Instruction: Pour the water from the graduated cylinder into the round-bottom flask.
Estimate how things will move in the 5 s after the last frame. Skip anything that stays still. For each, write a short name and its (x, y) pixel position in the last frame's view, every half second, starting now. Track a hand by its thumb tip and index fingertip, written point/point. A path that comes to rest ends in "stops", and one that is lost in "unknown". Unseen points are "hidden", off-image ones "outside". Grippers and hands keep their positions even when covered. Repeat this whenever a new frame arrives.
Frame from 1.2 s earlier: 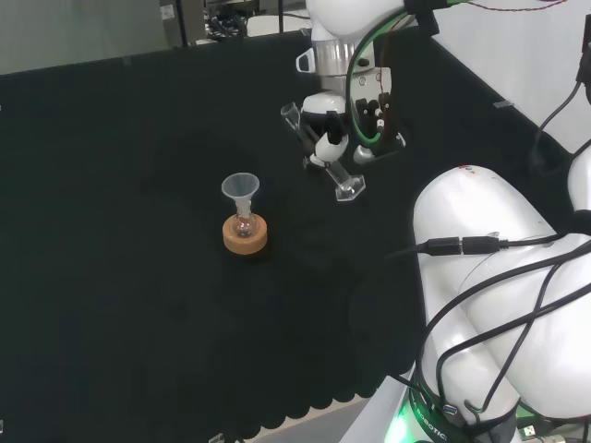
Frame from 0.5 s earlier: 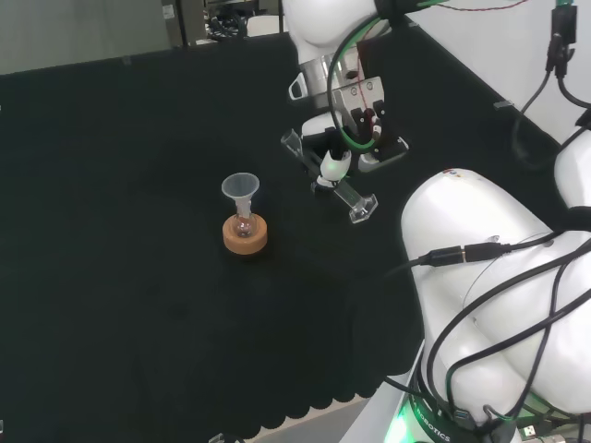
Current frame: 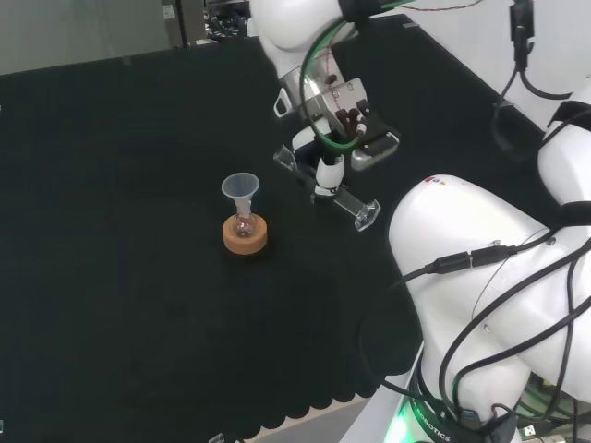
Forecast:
clear graduated cylinder: (327, 187) (323, 188) (319, 188) (315, 189) (313, 190) (311, 191) (311, 190) (313, 186) stops
white and black robot hand: (320, 201)/(307, 179) (317, 202)/(303, 180) (313, 203)/(298, 182) (310, 203)/(293, 183) (308, 205)/(292, 184) (307, 207)/(291, 186) (307, 206)/(291, 185) (310, 201)/(292, 181) stops

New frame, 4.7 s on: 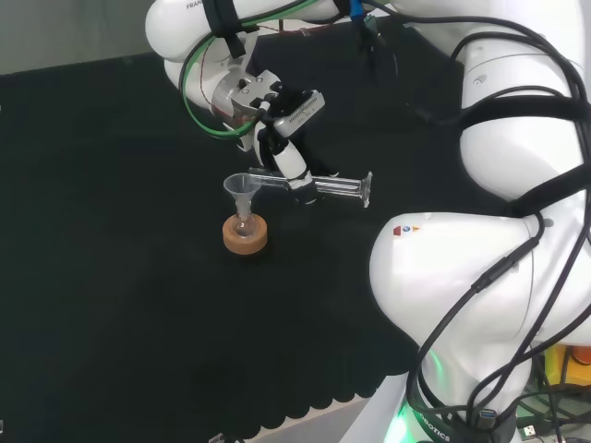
clear graduated cylinder: (310, 184) (309, 183) (309, 183) (310, 182) (310, 181) (309, 181) (308, 180) (303, 182) (293, 185) (288, 183) (293, 175)
white and black robot hand: (308, 198)/(291, 178) (307, 197)/(290, 177) (307, 197)/(290, 177) (308, 197)/(291, 177) (308, 197)/(290, 177) (308, 197)/(290, 176) (306, 196)/(288, 176) (302, 199)/(284, 178) (292, 202)/(275, 181) (285, 200)/(270, 179) (289, 192)/(274, 171)

